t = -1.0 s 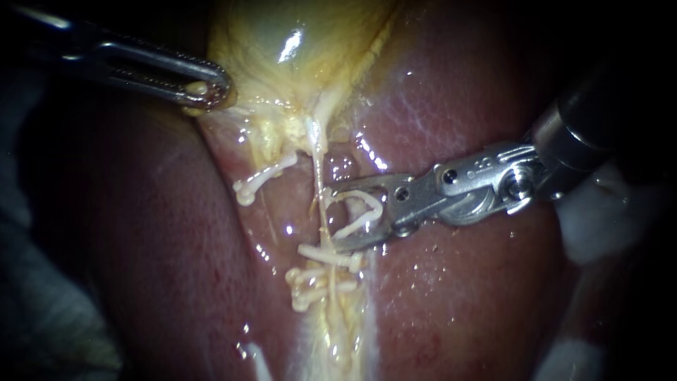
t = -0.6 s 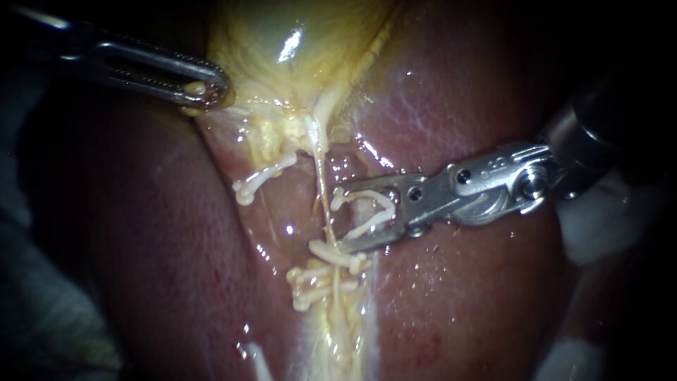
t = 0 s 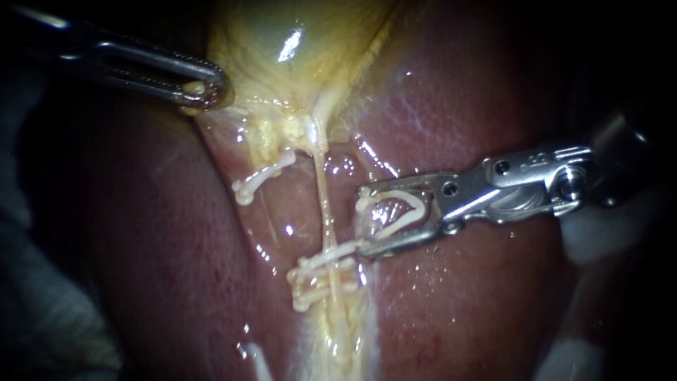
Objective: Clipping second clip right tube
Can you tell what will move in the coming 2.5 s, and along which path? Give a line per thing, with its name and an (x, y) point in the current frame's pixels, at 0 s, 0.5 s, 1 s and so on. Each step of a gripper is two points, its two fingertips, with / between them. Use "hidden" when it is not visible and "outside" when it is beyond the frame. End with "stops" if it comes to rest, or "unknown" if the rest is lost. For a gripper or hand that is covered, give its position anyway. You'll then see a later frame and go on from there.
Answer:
white surgical clip: (392, 216) (372, 228) (354, 233) (341, 237) (329, 253) (323, 250)
white surgical clip: (330, 255) (329, 256) (328, 257) (326, 260) (323, 267) (320, 268)
right gripper: (361, 190)/(362, 252) (338, 210)/(347, 266) (323, 215)/(316, 264) (310, 218)/(308, 267) (292, 238)/(294, 283) (285, 247)/(288, 270)

